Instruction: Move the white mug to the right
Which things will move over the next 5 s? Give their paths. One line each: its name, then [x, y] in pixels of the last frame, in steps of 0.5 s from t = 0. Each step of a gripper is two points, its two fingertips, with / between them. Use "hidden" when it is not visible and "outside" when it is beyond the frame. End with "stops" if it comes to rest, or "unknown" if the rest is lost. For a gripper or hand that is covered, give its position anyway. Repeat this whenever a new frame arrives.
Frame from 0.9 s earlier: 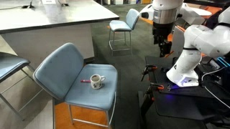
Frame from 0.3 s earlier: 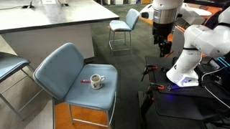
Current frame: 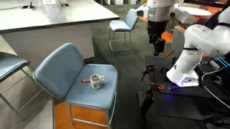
white patterned mug: [96, 82] [96, 82] [96, 82] [96, 82] [96, 82] [96, 82] [98, 81] [100, 79] [103, 77] [105, 74] [105, 73]
gripper: [150, 44]/[156, 55] [126, 47]/[127, 55] [107, 56]/[105, 63] [100, 64]/[97, 71] [98, 69]/[95, 75] [99, 73]/[96, 78] [98, 76]/[97, 78] [99, 76]/[98, 77] [105, 71]/[105, 72] [108, 67]/[107, 68] [107, 68]/[107, 68]

